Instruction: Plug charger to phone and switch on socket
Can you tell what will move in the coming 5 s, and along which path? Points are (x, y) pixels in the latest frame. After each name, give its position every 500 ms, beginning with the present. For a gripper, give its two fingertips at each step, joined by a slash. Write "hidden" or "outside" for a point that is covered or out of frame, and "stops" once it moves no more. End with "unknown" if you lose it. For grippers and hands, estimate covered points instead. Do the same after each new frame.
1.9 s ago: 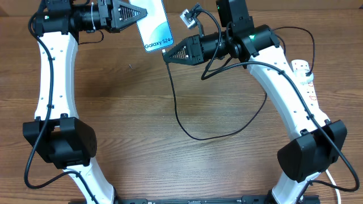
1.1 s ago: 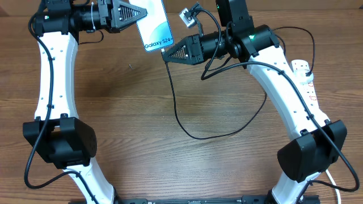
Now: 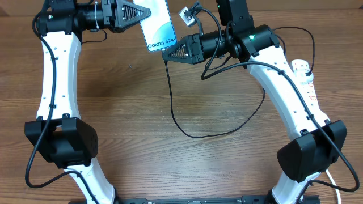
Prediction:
Galaxy phone with blue screen: (155, 20) (155, 20) (157, 22) (157, 22) (158, 23) (162, 26) (162, 30) (163, 48) (166, 70) (167, 79) (166, 82)
black charger cable plug: (164, 54) (164, 54) (166, 55) (166, 55) (167, 56) (171, 59) (171, 64) (168, 81) (167, 98) (167, 105) (166, 106)
robot's left gripper: (149, 12)/(149, 12) (150, 12)/(150, 12) (151, 13)/(151, 13) (151, 13)/(151, 13) (153, 15)/(153, 15) (156, 17)/(156, 17) (158, 16)/(158, 16) (156, 48)/(156, 48) (165, 68)/(165, 68) (167, 76)/(167, 76) (163, 78)/(165, 77)
robot's right gripper: (165, 57)/(165, 57) (166, 57)/(166, 57) (167, 57)/(167, 57) (167, 57)/(167, 57) (168, 58)/(168, 58) (170, 55)/(173, 55) (169, 57)/(178, 56) (206, 52)/(224, 60) (210, 57)/(231, 64) stops

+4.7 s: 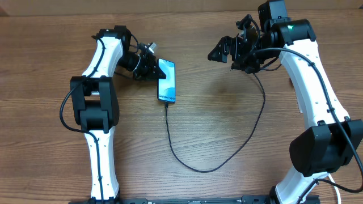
robot's left gripper: (165, 77)/(166, 76) (161, 80)/(165, 78) (152, 83)/(163, 80) (139, 75)/(159, 70) (118, 38)/(144, 38) stops
robot's right gripper: (210, 58)/(231, 65) (210, 59)/(231, 66) (217, 62)/(240, 70) (255, 58)/(281, 71) (338, 67)/(359, 91) (330, 80)/(353, 99) (320, 80)/(342, 97) (314, 85)/(335, 102) (313, 84)/(334, 101) (311, 84)/(330, 101) (309, 86)/(327, 104)

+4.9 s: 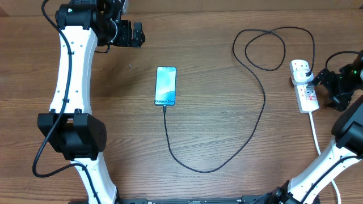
robot's right gripper: (309, 86)/(327, 104) (347, 70)/outside (297, 94)/(327, 111) (273, 133)/(300, 148) (272, 134)/(300, 147) (272, 131)/(300, 141) (265, 130)/(294, 132) (249, 130)/(276, 119) (251, 122)/(280, 110) (252, 116)/(281, 107) (250, 118)/(279, 111)

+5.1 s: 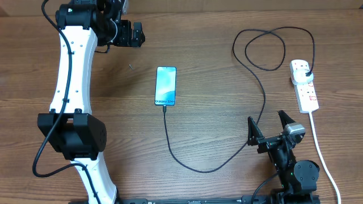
robot's left gripper: (117, 39)/(144, 39) (117, 39)/(144, 39) (117, 39)/(144, 39) (117, 39)/(144, 39) (119, 39)/(145, 39) (108, 49)/(137, 51) (104, 82)/(134, 85) (99, 123)/(131, 127) (105, 118)/(135, 124) (100, 117)/(132, 120) (94, 120)/(125, 119)

